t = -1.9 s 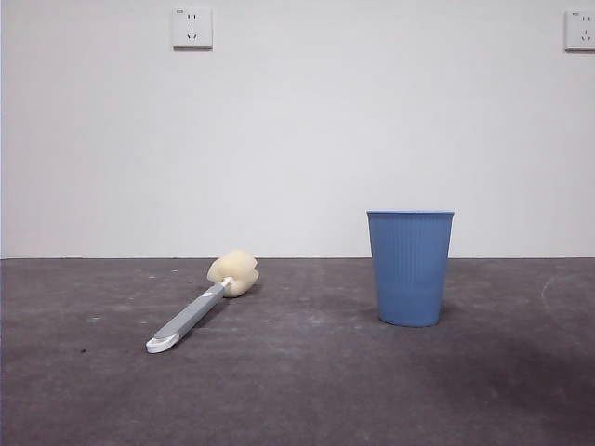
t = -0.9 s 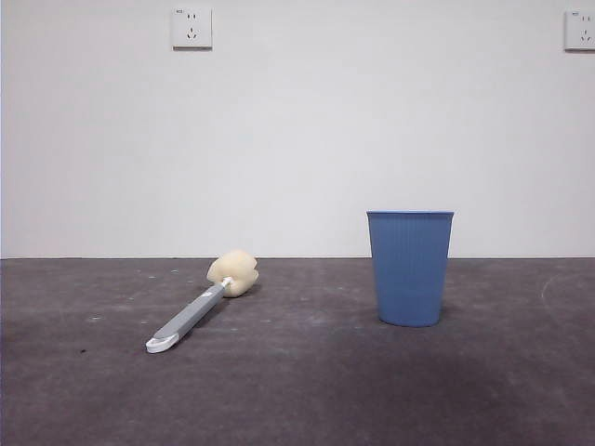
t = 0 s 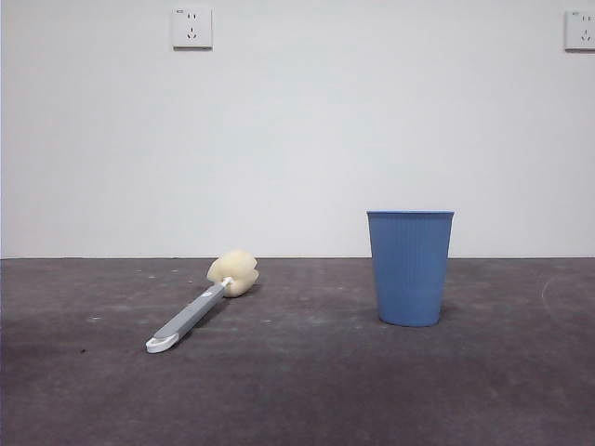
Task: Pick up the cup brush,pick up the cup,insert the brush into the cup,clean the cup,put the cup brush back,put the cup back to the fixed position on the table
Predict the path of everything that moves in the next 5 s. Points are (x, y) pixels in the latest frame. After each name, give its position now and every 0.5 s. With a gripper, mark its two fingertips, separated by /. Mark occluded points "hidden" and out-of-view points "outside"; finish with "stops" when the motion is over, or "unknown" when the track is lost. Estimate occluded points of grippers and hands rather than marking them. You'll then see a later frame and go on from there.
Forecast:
cup brush with sponge head: (205, 301) (205, 301) (205, 301) (205, 301) (214, 300) (211, 229) (153, 113) (131, 73) (130, 74) (129, 77) (128, 94)
blue ribbed cup: (410, 267) (410, 267) (410, 267) (410, 267) (410, 267) (410, 267) (410, 267) (410, 267) (410, 267) (410, 264) (442, 221)
left gripper: outside (2, 82)/(31, 61) (116, 255)/(199, 249) (137, 323)/(222, 332) (167, 332)/(185, 337) (160, 251)/(179, 259) (91, 135)/(109, 137) (61, 94)/(79, 95) (59, 96)/(76, 97) (56, 98)/(72, 99) (26, 113)/(36, 116)
right gripper: outside outside outside outside outside outside (415, 202)/(503, 232) (393, 233)/(476, 255) (371, 258)/(443, 272) (369, 263)/(426, 273) (404, 230)/(465, 225)

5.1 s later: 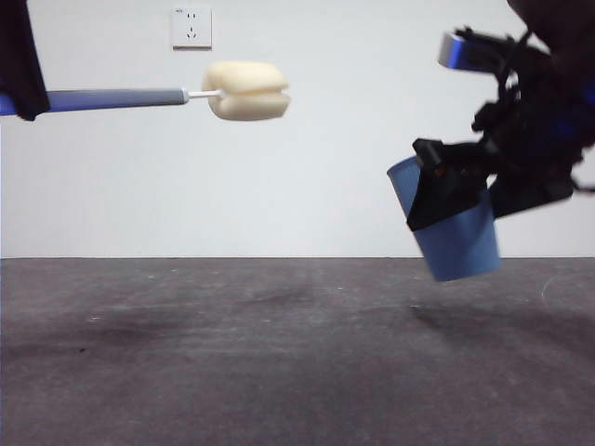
cup brush with sponge head: (128, 97) (160, 123) (185, 159) (237, 194) (229, 218) (198, 211) (275, 220) (181, 200) (126, 145) (176, 182) (211, 288)
blue ribbed cup: (446, 215) (476, 184) (480, 191) (451, 205) (435, 217) (438, 220) (427, 216) (426, 216) (482, 173) (477, 80) (467, 48)
left gripper: (22, 115)/(31, 118) (14, 138)/(18, 141) (45, 175)/(50, 179) (108, 207)/(113, 211) (86, 226)/(92, 230) (35, 210)/(41, 214) (151, 231)/(158, 234) (18, 198)/(21, 201) (0, 140)/(1, 143) (112, 197)/(126, 204) (171, 315)/(198, 324)
right gripper: (409, 226)/(471, 218) (474, 233)/(485, 193) (488, 245)/(481, 191) (467, 265)/(450, 199) (455, 278)/(431, 208) (459, 280)/(434, 209) (448, 277)/(425, 205) (443, 279)/(424, 204) (468, 219)/(488, 177) (434, 87)/(499, 89) (416, 40)/(494, 57)

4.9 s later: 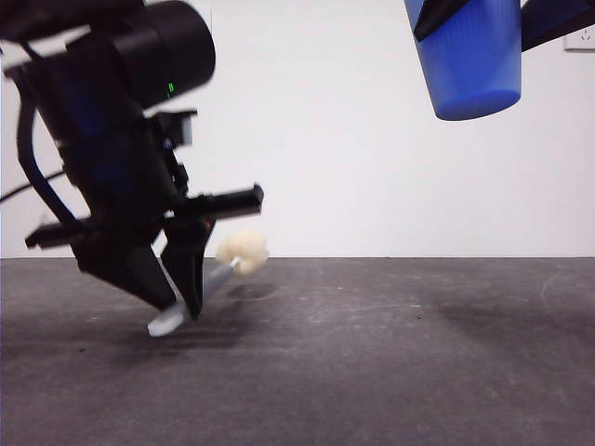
cup brush with sponge head: (212, 282) (209, 303) stops
blue ribbed cup: (468, 46) (465, 54) (411, 166) (401, 255) (401, 262) (404, 266) stops
left gripper: (171, 308)/(195, 318) (171, 332)/(204, 337) (161, 300)/(237, 287) (147, 213)/(222, 194) (139, 214)/(212, 200) (138, 212)/(211, 198) (123, 149)/(171, 131) (95, 102)/(118, 90) (82, 81)/(93, 75) outside outside
right gripper: (416, 38)/(495, 55) (414, 47)/(492, 64) (370, 173)/(434, 183) (365, 258)/(421, 259) (363, 267)/(421, 268) (377, 237)/(454, 240) (471, 92)/(537, 141) (507, 12)/(567, 83) (502, 0)/(562, 72) stops

